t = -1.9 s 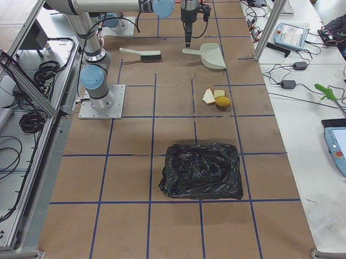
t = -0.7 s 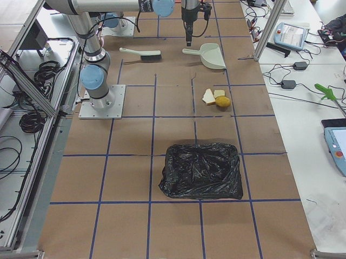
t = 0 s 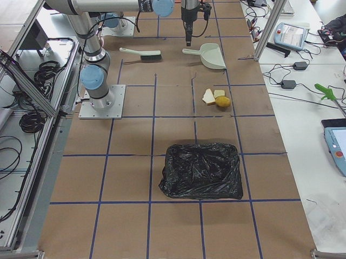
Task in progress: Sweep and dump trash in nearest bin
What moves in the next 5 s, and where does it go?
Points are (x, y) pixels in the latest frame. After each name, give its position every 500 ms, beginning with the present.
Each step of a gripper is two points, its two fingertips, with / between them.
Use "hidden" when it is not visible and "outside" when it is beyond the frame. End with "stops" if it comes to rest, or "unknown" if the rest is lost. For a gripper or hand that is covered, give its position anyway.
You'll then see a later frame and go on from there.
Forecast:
robot's left gripper: outside/(172, 2) outside/(171, 4) outside/(170, 7) (164, 7)/(164, 14) (155, 15)/(155, 22) (146, 22)/(146, 30) (142, 26)/(142, 34) (139, 32)/(140, 40) (140, 40)/(141, 48) (137, 44)/(136, 53) (135, 46)/(134, 54)

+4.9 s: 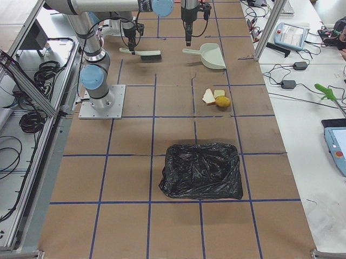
pale green hand brush with dark bristles: (144, 54) (144, 54) (144, 54) (144, 54) (144, 54) (145, 52) (148, 46) (150, 41) (155, 34) (160, 26) (165, 20)
robot's left gripper: (135, 46)/(134, 54) (133, 47)/(132, 55) (131, 48)/(130, 56) (131, 48)/(130, 56) (130, 50)/(130, 55) (130, 52)/(130, 54) (131, 49)/(131, 51) (136, 41)/(136, 43) (143, 34)/(143, 37) (149, 26)/(149, 28) (151, 17)/(151, 20)

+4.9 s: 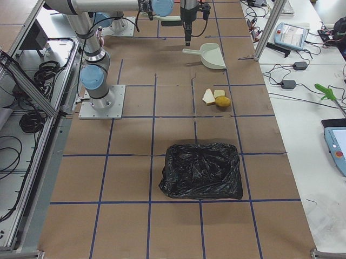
robot's right gripper: (188, 36)/(188, 46) (188, 36)/(188, 46) (189, 35)/(190, 45) (193, 35)/(195, 45) (195, 34)/(197, 43) (191, 39)/(192, 47) (191, 47)/(192, 56) (193, 50)/(194, 58) (194, 50)/(195, 57) (195, 52)/(195, 56) (196, 51)/(197, 54)

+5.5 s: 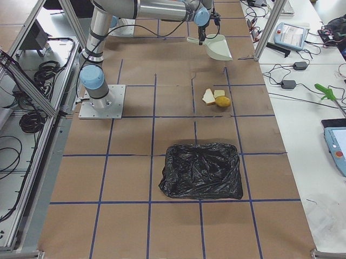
pale green hand brush with dark bristles: (164, 16) (164, 16) (164, 16) (164, 15) (165, 15) (165, 16) (166, 18) (167, 23) (170, 30) (181, 44) (191, 58)
pale green dustpan: (215, 46) (217, 48) (218, 59) (217, 78) (216, 96) (214, 107) (213, 116) (212, 121) stops
robot's left gripper: (152, 12)/(152, 14) (152, 12)/(152, 14) (152, 12)/(152, 14) (152, 12)/(152, 14) (152, 12)/(152, 14) (152, 13)/(152, 15) (152, 16)/(153, 18) (153, 19)/(153, 20) (157, 25)/(157, 28) (166, 38)/(166, 41) (176, 57)/(176, 60)
robot's right gripper: (200, 42)/(200, 45) (201, 42)/(202, 45) (200, 54)/(203, 57) (199, 77)/(203, 80) (200, 98)/(206, 101) (209, 113)/(215, 114) (209, 126)/(215, 126) (212, 132)/(218, 131) (213, 133)/(219, 133) (214, 136)/(220, 135) (214, 136)/(220, 135)

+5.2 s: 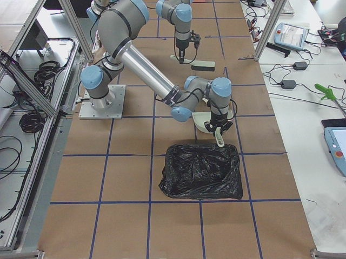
pale green hand brush with dark bristles: (196, 64) (206, 71) (206, 77) (205, 81) (206, 82) (206, 87) (206, 92) (206, 99) (205, 102) stops
white bread slice: (209, 97) (209, 97) (209, 97) (209, 97) (209, 97) (209, 99) (209, 102) (207, 109) (206, 112) stops
robot's left gripper: (182, 60)/(182, 63) (191, 67)/(192, 70) (189, 75)/(189, 79) (191, 78)/(191, 82) (189, 76)/(189, 80) (189, 77)/(189, 81) (189, 86)/(189, 89) (185, 95)/(185, 98) (182, 100)/(182, 103) (180, 100)/(180, 102) (175, 99)/(175, 101)

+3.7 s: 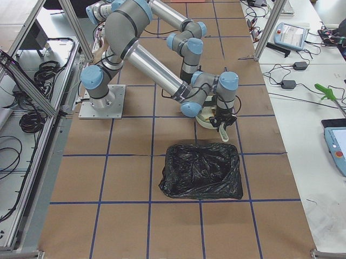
pale green hand brush with dark bristles: (205, 101) (204, 102) (203, 102) (202, 103) (200, 85) (197, 68) (183, 52) (169, 39) (158, 45) (154, 48) (152, 51)
pale green dustpan: (215, 119) (215, 119) (214, 119) (214, 118) (214, 118) (214, 118) (214, 116) (214, 114) (213, 110) (212, 105) (211, 98)
white bread slice: (207, 112) (206, 112) (206, 112) (206, 112) (206, 111) (206, 110) (206, 108) (206, 106) (206, 103) (205, 98) (204, 91)
robot's left gripper: (183, 98)/(183, 100) (181, 101)/(181, 103) (178, 99)/(178, 101) (173, 98)/(173, 100) (174, 86)/(174, 88) (180, 66)/(180, 69) (172, 39)/(173, 42) (152, 37)/(153, 39) (142, 42)/(143, 45) (139, 47)/(139, 50) (138, 49)/(138, 51)
robot's right gripper: (218, 131)/(223, 130) (218, 131)/(223, 130) (216, 131)/(222, 130) (215, 130)/(221, 130) (215, 130)/(221, 130) (215, 130)/(221, 130) (215, 129)/(221, 128) (215, 127)/(221, 127) (215, 124)/(220, 123) (214, 119)/(220, 119) (213, 113)/(219, 113)

